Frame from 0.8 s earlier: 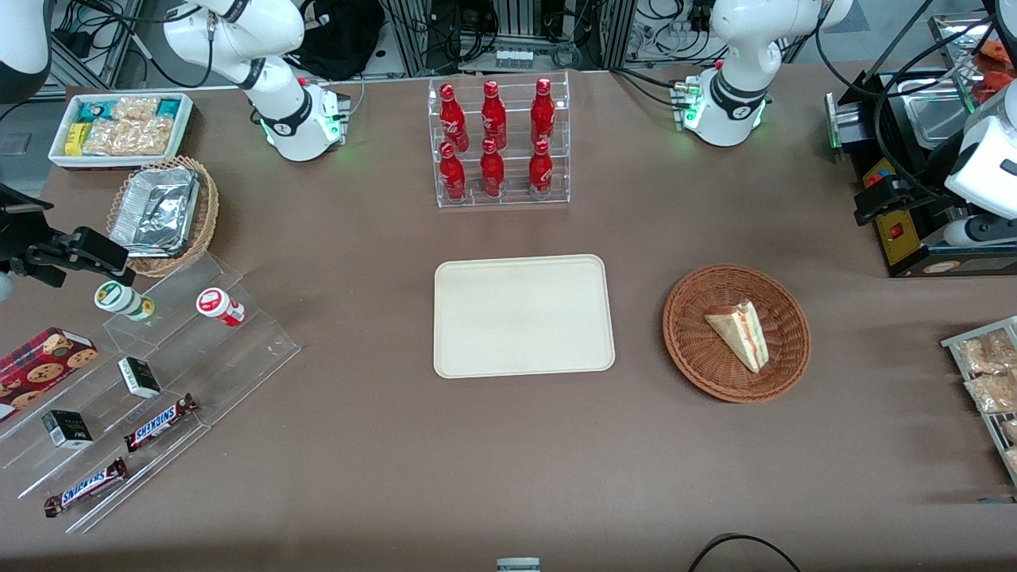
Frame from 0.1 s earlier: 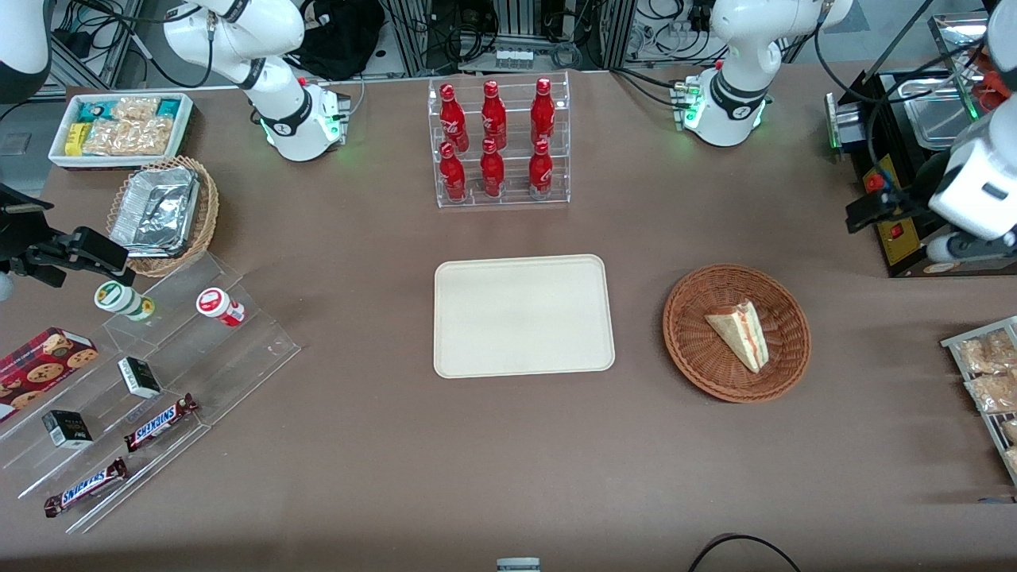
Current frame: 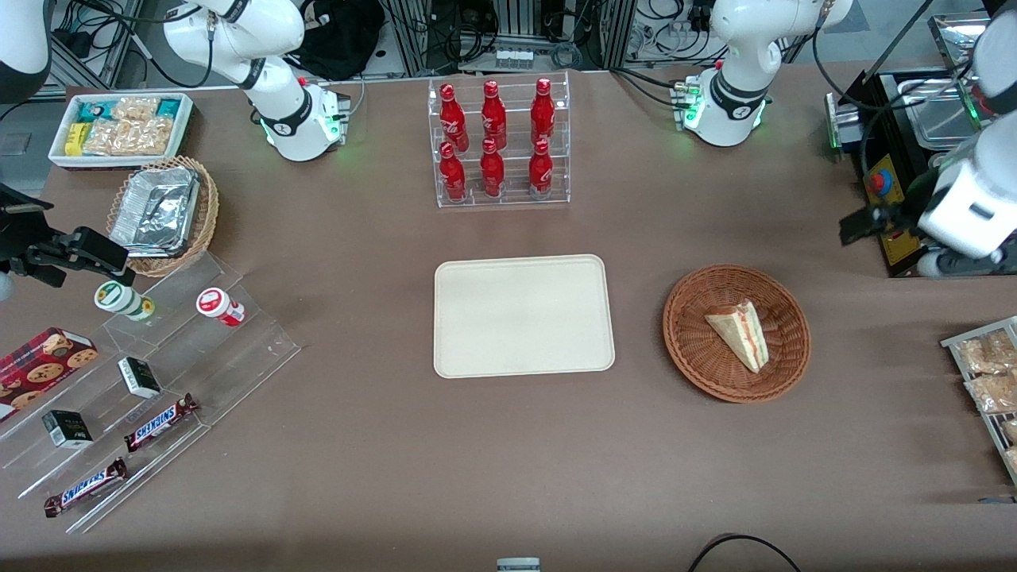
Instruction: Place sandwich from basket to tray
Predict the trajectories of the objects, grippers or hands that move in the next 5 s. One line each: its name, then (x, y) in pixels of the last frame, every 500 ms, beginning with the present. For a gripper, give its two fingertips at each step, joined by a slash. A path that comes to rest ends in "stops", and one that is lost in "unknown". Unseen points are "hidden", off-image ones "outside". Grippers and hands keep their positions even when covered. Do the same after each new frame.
wrapped triangular sandwich: (739, 334) (739, 334) (739, 334) (739, 333) (740, 329) (740, 325) (647, 303) (552, 296) (528, 302) (523, 308) (523, 308)
gripper: (845, 238)/(907, 229) (795, 300)/(843, 284) (752, 317)/(787, 292) (731, 323)/(764, 299) (729, 329)/(747, 316) (744, 317)/(750, 313) (634, 277)/(641, 275) (548, 268)/(555, 267) (525, 278)/(531, 278) (520, 291)/(528, 291) (505, 294)/(538, 292)

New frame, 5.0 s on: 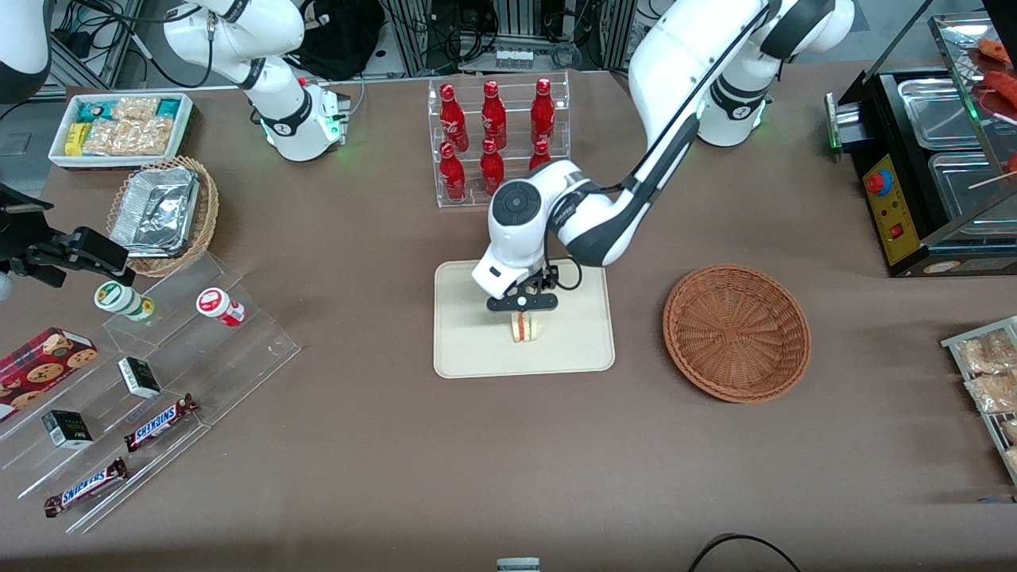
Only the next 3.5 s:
gripper: (506, 294)/(538, 292) (575, 272)/(626, 256) (723, 255)/(780, 232) (831, 203)/(896, 187) (847, 190)/(914, 179) (867, 231)/(938, 224) (911, 204)/(986, 196) (896, 193)/(968, 187)

